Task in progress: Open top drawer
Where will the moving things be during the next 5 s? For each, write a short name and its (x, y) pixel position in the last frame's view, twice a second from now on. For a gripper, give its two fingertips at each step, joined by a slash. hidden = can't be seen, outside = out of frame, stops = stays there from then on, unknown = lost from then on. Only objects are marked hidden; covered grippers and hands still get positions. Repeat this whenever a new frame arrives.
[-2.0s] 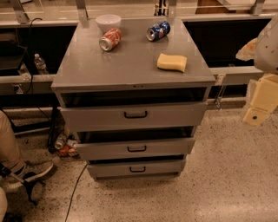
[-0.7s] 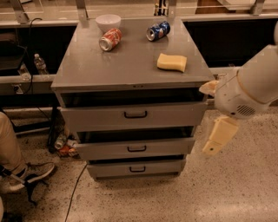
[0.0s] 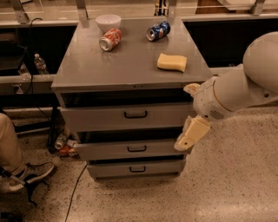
grey top drawer: (135, 111) (135, 111) (135, 111) (135, 111) (135, 111) (135, 111) (135, 111) (135, 114) (136, 121) (136, 129) (136, 129)
robot gripper with yellow fingers: (184, 88)/(178, 148) (185, 92)/(179, 148) (186, 95)/(180, 148) (184, 97)/(180, 147) (179, 95)/(175, 143) (172, 96)/(170, 141) (166, 98)/(164, 139) (167, 104)/(165, 138) (171, 119)/(170, 141) (176, 131)/(175, 145) (180, 134)/(179, 144)

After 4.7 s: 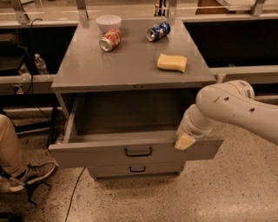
robot gripper with yellow fingers: (178, 133)/(177, 147) (181, 135)/(179, 143) (185, 142)/(184, 147) (188, 148)/(187, 153) (187, 147)/(186, 151) (195, 128)/(187, 169) (190, 120)/(181, 174) (179, 118)/(173, 173) (170, 121)/(168, 164) (170, 128)/(168, 153) (173, 136)/(171, 155)

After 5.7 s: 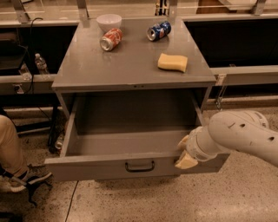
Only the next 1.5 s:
robot gripper with yellow fingers: (178, 146)/(176, 166) (182, 151)/(179, 170) stops

